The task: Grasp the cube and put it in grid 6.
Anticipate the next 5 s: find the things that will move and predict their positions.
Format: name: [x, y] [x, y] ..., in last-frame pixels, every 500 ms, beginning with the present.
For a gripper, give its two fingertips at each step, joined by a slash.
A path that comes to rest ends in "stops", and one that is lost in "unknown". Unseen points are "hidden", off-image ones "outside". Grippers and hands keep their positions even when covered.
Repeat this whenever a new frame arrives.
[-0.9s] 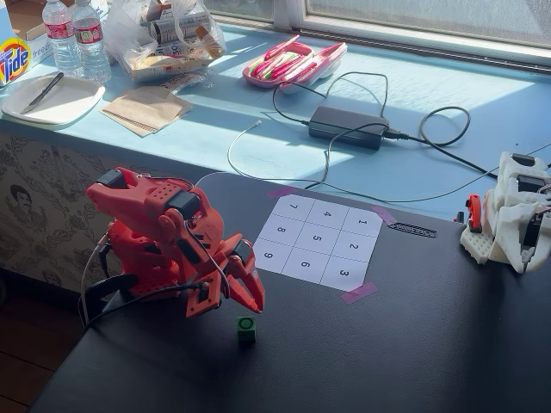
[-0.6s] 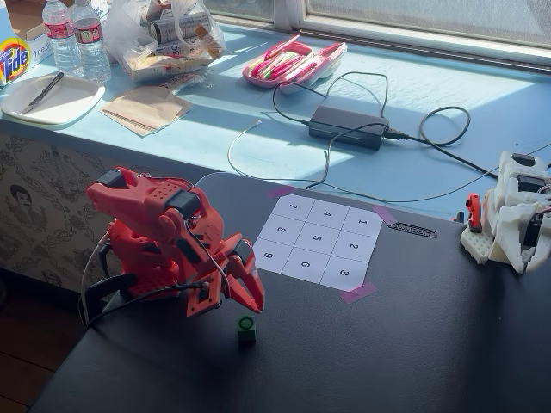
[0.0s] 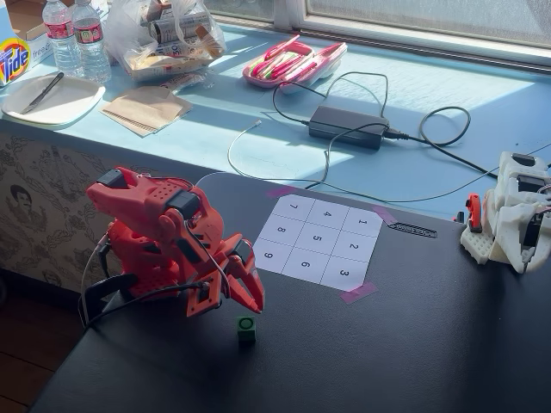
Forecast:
left gripper: [257, 312]/[263, 311] [257, 312]/[263, 311] [250, 311]/[255, 308] [243, 302]/[261, 296] [239, 307]/[265, 298] [239, 326]/[262, 319] [245, 324]/[263, 318] [262, 300]/[278, 293] [279, 277]/[293, 269] [290, 264]/[303, 253] [290, 265]/[305, 252]

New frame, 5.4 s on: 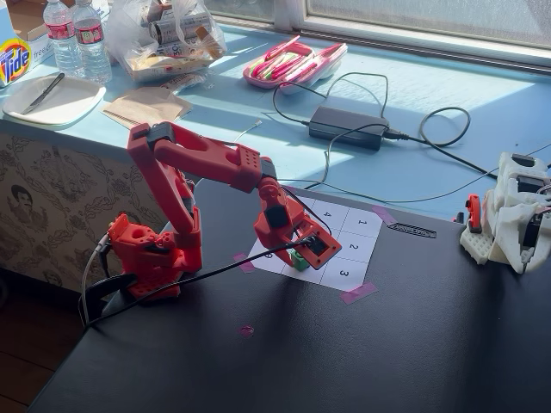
left gripper: [291, 266]/[307, 251] [279, 278]/[290, 269] [268, 291]/[273, 287] [257, 305]/[262, 302] stops

